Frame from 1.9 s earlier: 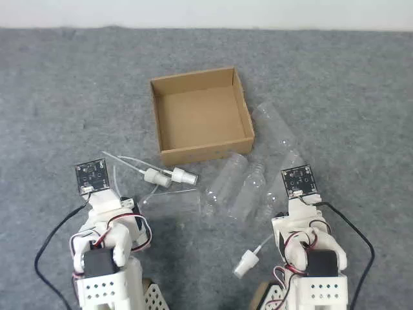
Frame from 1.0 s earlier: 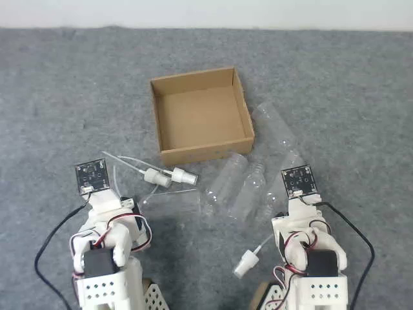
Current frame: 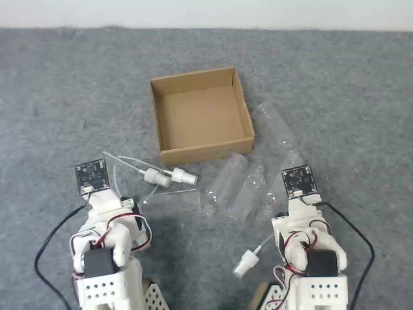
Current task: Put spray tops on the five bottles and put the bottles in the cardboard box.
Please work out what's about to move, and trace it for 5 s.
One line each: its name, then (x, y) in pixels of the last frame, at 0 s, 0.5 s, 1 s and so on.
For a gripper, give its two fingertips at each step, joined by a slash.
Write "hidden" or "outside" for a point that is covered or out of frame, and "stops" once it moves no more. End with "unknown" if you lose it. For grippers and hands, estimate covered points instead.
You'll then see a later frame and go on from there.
right gripper: (286, 213)/(292, 212) (286, 213)/(292, 212) (282, 213)/(288, 212) (282, 209)/(288, 207) (288, 178)/(299, 178) (293, 156)/(301, 153) (285, 145)/(297, 140) (277, 135)/(294, 127) (270, 128)/(290, 117) (267, 129)/(287, 118) (267, 129)/(287, 118)

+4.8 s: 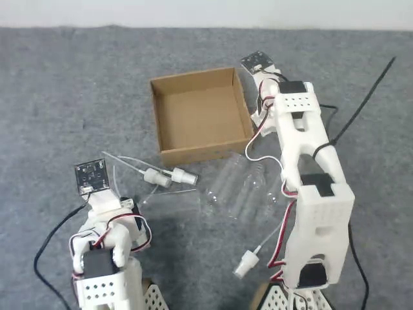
clear plastic bottle: (275, 126) (281, 125) (290, 123) (318, 119) (346, 129) (341, 157) (366, 169) (356, 192) (352, 199) (344, 210) (340, 218)
right gripper: (265, 130)/(285, 119) (270, 128)/(289, 117) (279, 122)/(298, 115) (309, 111)/(328, 116) (337, 120)/(355, 130) (331, 149)/(348, 163) (365, 159)/(370, 179) (356, 183)/(357, 202) (352, 191)/(352, 210) (348, 196)/(354, 218) (357, 184)/(367, 207)

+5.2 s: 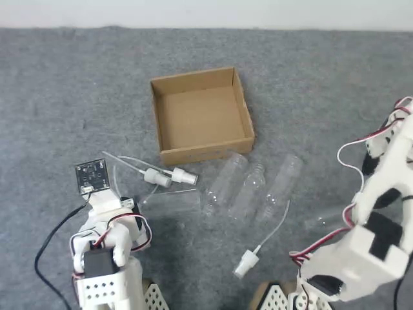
right gripper: (365, 174)/(374, 197) (353, 171)/(365, 192) (351, 171)/(366, 188) (350, 176)/(363, 182) (353, 189)/(366, 180) (348, 212)/(358, 194) (340, 234)/(347, 208) (334, 241)/(341, 210) (335, 236)/(342, 212) (335, 234)/(343, 214) (332, 234)/(344, 216)

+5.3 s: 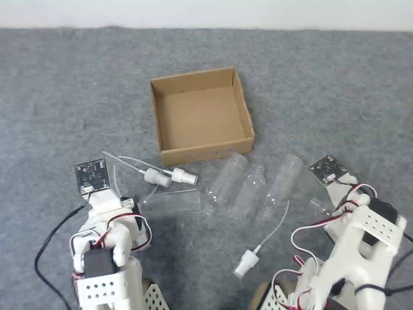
clear plastic bottle: (339, 225) (332, 228) (327, 228) (327, 228) (327, 228) (330, 228) (331, 228) (331, 228) (324, 230) (316, 232) (309, 217)
right gripper: (332, 234)/(346, 218) (323, 238)/(338, 220) (318, 238)/(332, 220) (318, 238)/(333, 219) (317, 238)/(334, 218) (320, 237)/(337, 219) (322, 237)/(338, 219) (323, 237)/(338, 220) (316, 238)/(330, 221) (305, 240)/(320, 223) (299, 223)/(317, 208)

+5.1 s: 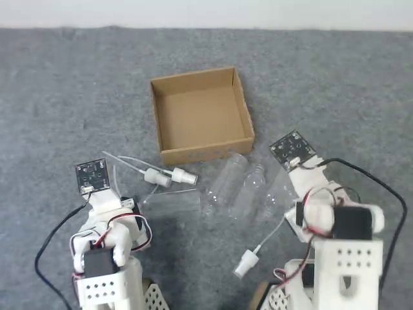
clear plastic bottle: (308, 214) (298, 205) (288, 196) (280, 189) stops
left gripper: (116, 208)/(124, 206) (116, 208)/(124, 206) (116, 208)/(124, 206) (116, 205)/(123, 204) (113, 193)/(120, 191) (111, 181)/(116, 179) (105, 173)/(110, 172) (95, 173)/(100, 173) (85, 173)/(90, 174) (87, 185)/(92, 187) (110, 180)/(121, 189)
right gripper: (297, 220)/(316, 205) (285, 206)/(305, 194) (273, 191)/(295, 183) (263, 180)/(286, 174) (262, 181)/(285, 175) (262, 182)/(285, 175) (261, 182)/(285, 176) (261, 182)/(285, 176) (261, 182)/(285, 176) (261, 182)/(285, 176) (264, 181)/(288, 175)

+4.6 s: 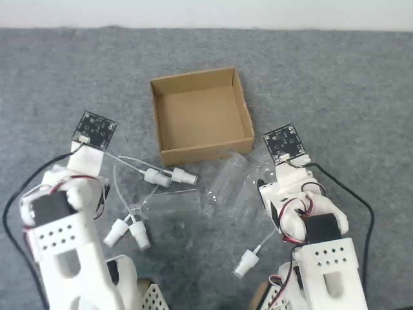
white spray top with tube: (147, 173) (147, 173) hidden hidden hidden (132, 181) (131, 184) (131, 184) (130, 185) (129, 182) (127, 178)
left gripper: (88, 189)/(94, 191) (116, 178)/(128, 189) (128, 176)/(139, 189) (140, 174)/(149, 189) (152, 172)/(159, 190) (150, 177)/(156, 190) (137, 170)/(147, 185) (135, 180)/(144, 194) (135, 182)/(142, 195) (135, 180)/(142, 192) (134, 177)/(141, 187)

